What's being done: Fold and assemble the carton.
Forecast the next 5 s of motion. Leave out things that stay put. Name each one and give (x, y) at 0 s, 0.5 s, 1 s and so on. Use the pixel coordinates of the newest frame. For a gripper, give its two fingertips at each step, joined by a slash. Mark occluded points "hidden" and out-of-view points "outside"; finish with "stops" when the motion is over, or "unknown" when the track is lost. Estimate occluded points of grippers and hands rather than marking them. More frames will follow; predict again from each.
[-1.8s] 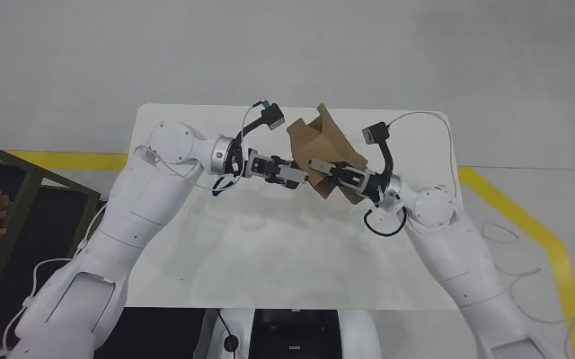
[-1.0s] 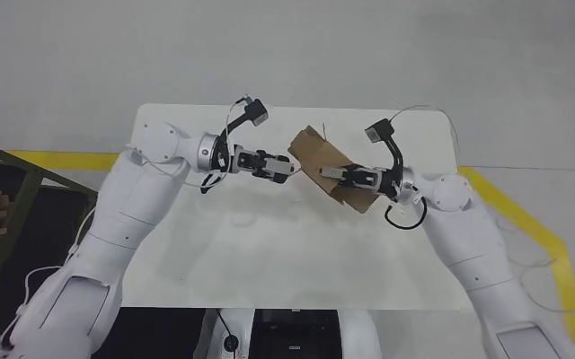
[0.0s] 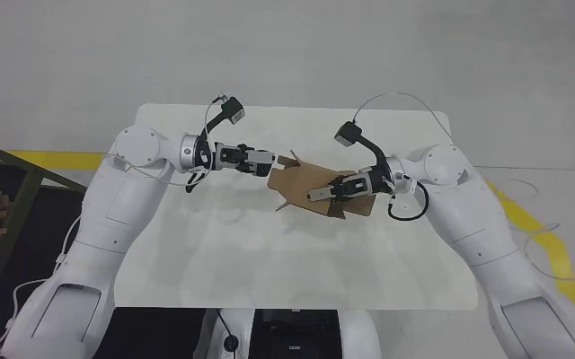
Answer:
brown cardboard carton: (319, 187) (319, 185) (322, 179) (320, 179) (321, 177) (326, 171) (330, 165) (326, 164) (320, 164) (310, 176) (310, 177)
robot's left gripper: (271, 164)/(273, 158) (265, 164)/(260, 156) (249, 151)/(255, 161) (264, 163)/(273, 167) (277, 169)/(284, 174) (277, 167)/(284, 171) (266, 166)/(271, 173) (270, 174)/(278, 186) (266, 169)/(274, 175) (267, 171)/(276, 177) (271, 172)/(280, 179)
robot's right gripper: (307, 196)/(307, 196) (310, 191)/(310, 191) (312, 185)/(312, 185) (310, 185)/(310, 185) (305, 189)/(305, 189) (304, 188)/(304, 188) (317, 168)/(317, 169) (320, 156)/(320, 156) (307, 163)/(307, 164) (296, 179)/(296, 179) (296, 180)/(296, 180)

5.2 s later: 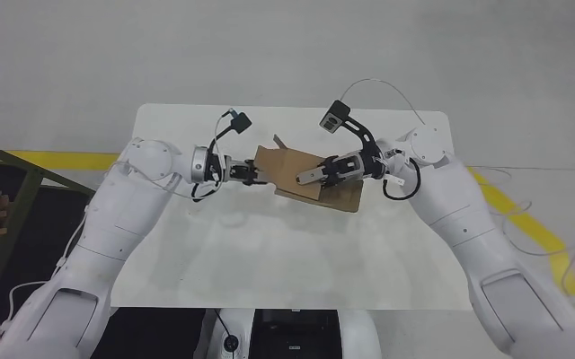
brown cardboard carton: (310, 177) (303, 190) (296, 202) (297, 198) (301, 190) (303, 188) (303, 188) (311, 180) (309, 179) (307, 180) (313, 183)
robot's left gripper: (271, 172)/(281, 180) (263, 164)/(271, 169) (253, 153)/(261, 150) (258, 155)/(265, 154) (264, 164)/(271, 169) (269, 167)/(278, 173) (270, 168)/(279, 175) (257, 160)/(260, 166) (267, 170)/(275, 179) (268, 167)/(276, 175) (250, 156)/(256, 165)
robot's right gripper: (297, 180)/(297, 180) (297, 186)/(297, 186) (281, 216)/(281, 216) (283, 202)/(283, 203) (290, 193)/(290, 193) (290, 192)/(290, 192) (289, 193)/(289, 193) (299, 180)/(299, 180) (298, 179)/(298, 179) (298, 179)/(297, 179) (304, 182)/(304, 182)

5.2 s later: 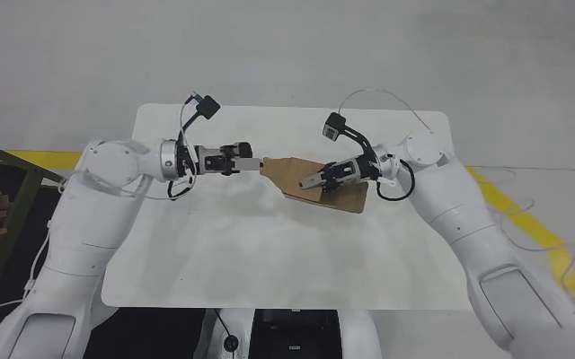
brown cardboard carton: (315, 184) (312, 181) (313, 184) (315, 185) (316, 186) (315, 188) (315, 187) (314, 187) (316, 188) (314, 198) (300, 217)
robot's left gripper: (252, 155)/(261, 166) (254, 158)/(271, 168) (258, 163)/(267, 169) (261, 167)/(271, 173) (267, 171)/(278, 177) (273, 174)/(283, 180) (274, 174)/(284, 181) (276, 174)/(286, 182) (264, 166)/(274, 171) (250, 161)/(265, 173) (241, 154)/(258, 168)
robot's right gripper: (300, 185)/(300, 185) (295, 182)/(295, 182) (295, 185)/(295, 185) (296, 187)/(296, 187) (296, 188)/(295, 188) (294, 189)/(293, 189) (293, 189)/(293, 189) (293, 189)/(292, 189) (294, 189)/(294, 189) (289, 200)/(289, 200) (274, 221)/(274, 221)

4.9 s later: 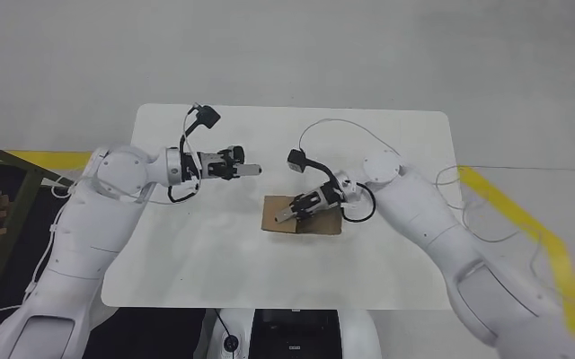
robot's left gripper: (244, 157)/(260, 171) (230, 147)/(246, 160) (224, 146)/(239, 157) (223, 145)/(239, 157) (225, 145)/(243, 159) (239, 137)/(266, 168) (239, 134)/(270, 172) (234, 142)/(268, 189) (245, 177)/(270, 234) (249, 180)/(272, 237) (253, 199)/(271, 252)
robot's right gripper: (275, 220)/(275, 220) (271, 224)/(271, 224) (268, 222)/(275, 226) (272, 206)/(284, 219) (292, 197)/(296, 205) (332, 188)/(324, 185) (346, 188)/(336, 183) stops

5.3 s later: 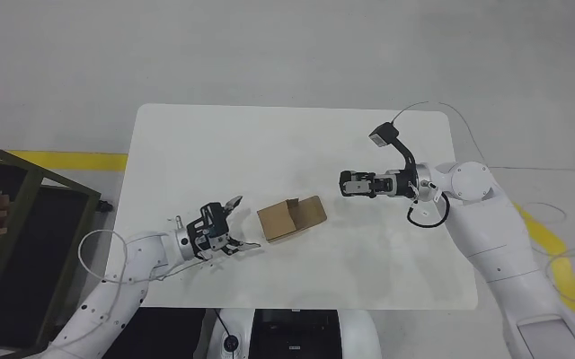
robot's left gripper: (241, 197)/(260, 249) (241, 197)/(260, 249) (229, 196)/(248, 246) (148, 233)/(169, 285) (148, 233)/(169, 285) (148, 233)/(169, 285) (148, 233)/(169, 285) (148, 233)/(169, 285) (153, 227)/(175, 280) (188, 213)/(205, 272) (221, 204)/(235, 261)

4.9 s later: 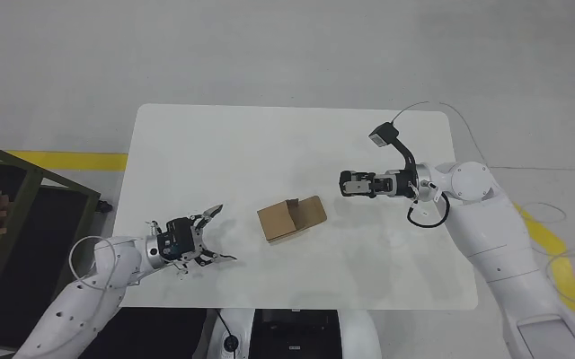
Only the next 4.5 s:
robot's left gripper: (221, 204)/(235, 261) (220, 204)/(236, 259) (253, 202)/(269, 254) (249, 186)/(266, 235) (253, 193)/(262, 245) (266, 187)/(272, 239) stops
robot's right gripper: (346, 188)/(336, 183) (346, 188)/(336, 183) (346, 188)/(336, 183) (346, 188)/(336, 183) (346, 188)/(336, 183) (346, 188)/(336, 183) (346, 188)/(336, 183) (339, 188)/(333, 184) (324, 207)/(324, 207) (323, 215)/(323, 215)

